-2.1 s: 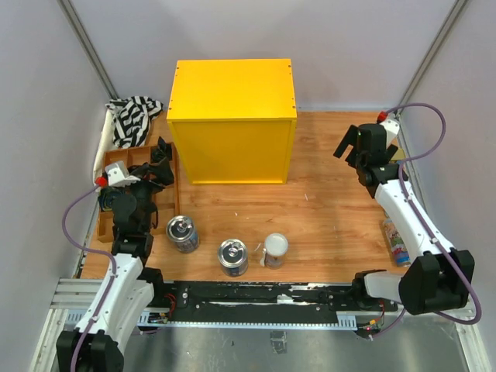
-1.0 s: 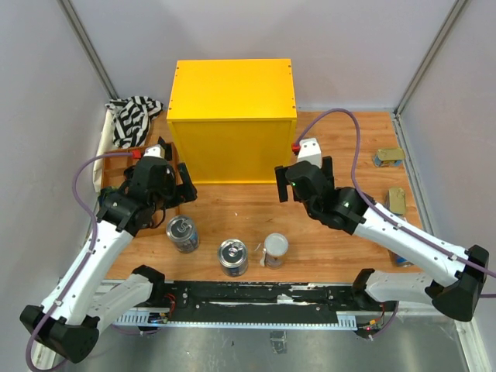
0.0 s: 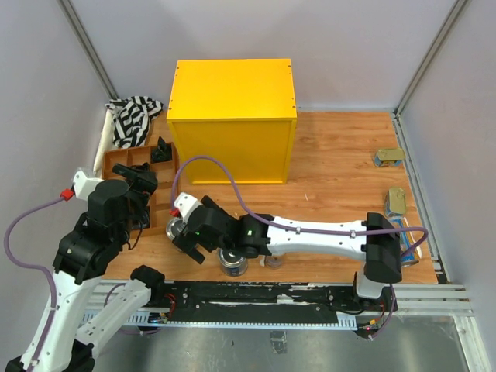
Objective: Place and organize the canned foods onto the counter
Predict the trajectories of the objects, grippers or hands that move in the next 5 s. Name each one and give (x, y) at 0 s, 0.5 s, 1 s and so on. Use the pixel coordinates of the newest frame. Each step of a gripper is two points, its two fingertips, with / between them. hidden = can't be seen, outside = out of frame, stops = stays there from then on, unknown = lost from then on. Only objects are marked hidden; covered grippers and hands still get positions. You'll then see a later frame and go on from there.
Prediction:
light blue labeled can: (182, 233) hidden (182, 233) (183, 234) (187, 232) (194, 229) (190, 201) (190, 141) (206, 104) (211, 87) (204, 83)
robot's left gripper: (137, 197)/(152, 171) (131, 196)/(145, 169) (130, 196)/(143, 169) (130, 196)/(143, 169) (129, 198)/(140, 172) (127, 201)/(138, 175) (129, 204)/(139, 178) (135, 201)/(146, 177) (144, 193)/(159, 171) (151, 183)/(169, 164) (156, 174)/(176, 158)
robot's right gripper: (189, 248)/(207, 221) (181, 260)/(196, 232) (178, 246)/(194, 221) (173, 243)/(189, 219) (177, 238)/(190, 218) (186, 238)/(199, 216) (178, 207)/(192, 182) (182, 142)/(204, 115) (192, 112)/(215, 90) (198, 92)/(222, 73) (193, 88)/(217, 70)

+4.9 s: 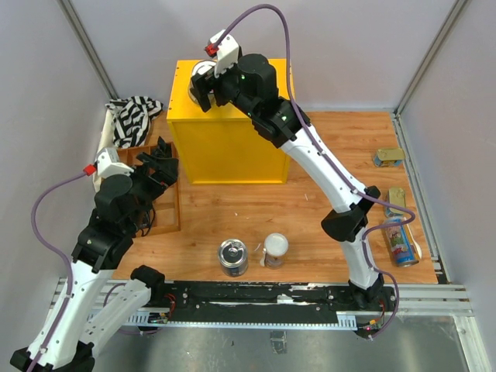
light blue labeled can: (205, 83) (203, 82) (202, 80) (201, 79) (197, 76) (192, 74) (192, 73) (189, 67) (188, 63) stops
robot's left gripper: (155, 175)/(176, 158) (158, 172)/(179, 157) (159, 171)/(180, 156) (162, 163)/(185, 151) (171, 167)/(193, 157) (174, 171)/(196, 162) (176, 183)/(197, 174) (186, 195)/(207, 187) (193, 198)/(214, 191) (197, 210)/(219, 203) (190, 217)/(210, 206)
robot's right gripper: (193, 88)/(217, 70) (190, 87)/(216, 68) (186, 77)/(215, 57) (205, 77)/(218, 68) (209, 79)/(215, 75) (204, 88)/(211, 83) (192, 103)/(200, 96) (193, 89)/(202, 83) (200, 86)/(213, 78) (208, 127)/(227, 109) (218, 224)/(234, 197)

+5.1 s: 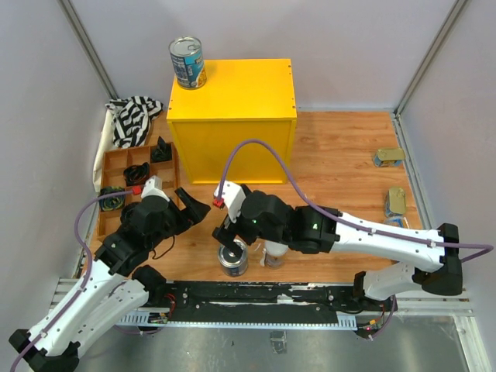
dark blue labeled can: (233, 257) (233, 257) (233, 257) (233, 257) (233, 257) (233, 257) (231, 250) (222, 215) (213, 157) (219, 139) (224, 121)
robot's left gripper: (190, 218)/(209, 206) (191, 215)/(209, 203) (189, 215)/(206, 202) (189, 216)/(205, 203) (189, 218)/(205, 205) (188, 218)/(202, 205) (183, 219)/(196, 204) (179, 220)/(192, 205) stops
robot's right gripper: (220, 239)/(236, 211) (223, 263)/(238, 234) (226, 270)/(240, 242) (229, 269)/(244, 243) (228, 272)/(243, 247) (224, 269)/(237, 246) (232, 267)/(244, 244) (217, 228)/(232, 202) (202, 172)/(222, 146) (203, 157)/(223, 131) (216, 132)/(239, 110)

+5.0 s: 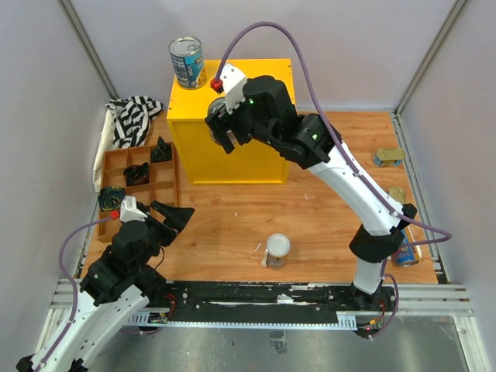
dark blue labeled can: (224, 121) (241, 105) (250, 100) (259, 96) (262, 94) (262, 93) (261, 93) (256, 91) (251, 90) stops
robot's left gripper: (180, 223)/(193, 208) (182, 221)/(195, 207) (185, 220)/(200, 205) (186, 216)/(202, 201) (186, 215)/(202, 201) (186, 214)/(201, 200) (186, 213)/(202, 199) (183, 181)/(202, 170) (191, 144)/(215, 138) (217, 124)/(250, 128) (228, 116)/(262, 120)
robot's right gripper: (216, 133)/(239, 111) (233, 113)/(258, 94) (250, 102)/(276, 85) (251, 102)/(276, 85) (252, 100)/(277, 84) (250, 94)/(277, 80) (246, 88)/(274, 74) (243, 87)/(270, 74) (231, 85)/(258, 72) (237, 85)/(265, 72) (258, 76)/(288, 62)

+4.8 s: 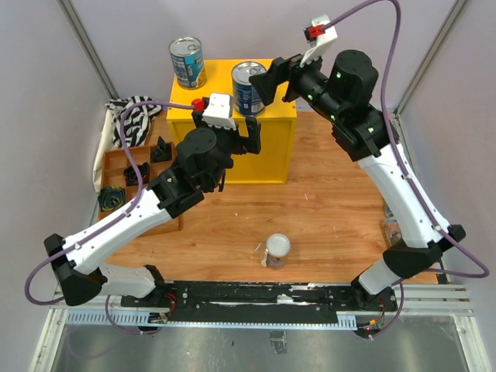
dark blue labeled can: (249, 89) (249, 89) (249, 89) (249, 89) (247, 88) (237, 88) (219, 91) (202, 93) (195, 92) (189, 91) (184, 91)
robot's left gripper: (225, 118)/(259, 123) (233, 110)/(267, 112) (236, 104)/(270, 104) (233, 96)/(266, 94) (232, 93)/(263, 92) (221, 97)/(252, 95) (200, 100)/(230, 98) (186, 101)/(216, 99) (177, 100)/(206, 99) (173, 99)/(203, 99) (170, 97)/(199, 98)
robot's right gripper: (250, 77)/(280, 64) (259, 84)/(288, 71) (263, 85)/(293, 72) (273, 80)/(304, 68) (275, 80)/(306, 69) (276, 80)/(306, 69) (274, 82)/(303, 72) (271, 86)/(300, 76) (271, 86)/(300, 77) stops

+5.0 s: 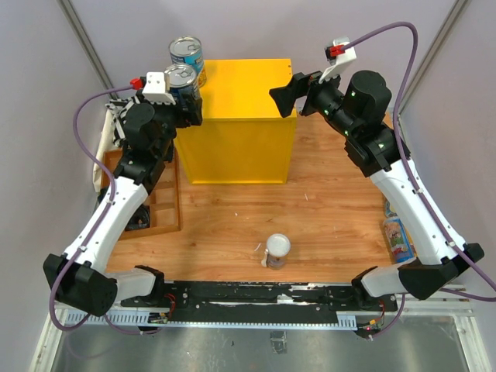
robot's left gripper: (170, 97)/(199, 98) (170, 94)/(198, 95) (170, 93)/(198, 94) (169, 93)/(198, 94) (169, 94)/(198, 94) (163, 95)/(192, 94) (164, 111)/(193, 113) (220, 164)/(245, 176) (255, 218)/(277, 239) (264, 238)/(283, 263) (259, 240)/(278, 264)
robot's right gripper: (271, 90)/(300, 80) (271, 91)/(300, 80) (268, 93)/(297, 82) (268, 93)/(297, 83) (268, 93)/(297, 83) (269, 95)/(298, 85) (273, 106)/(302, 96) (305, 152)/(337, 146) (316, 192)/(346, 189) (316, 198)/(346, 196) (318, 190)/(348, 191)

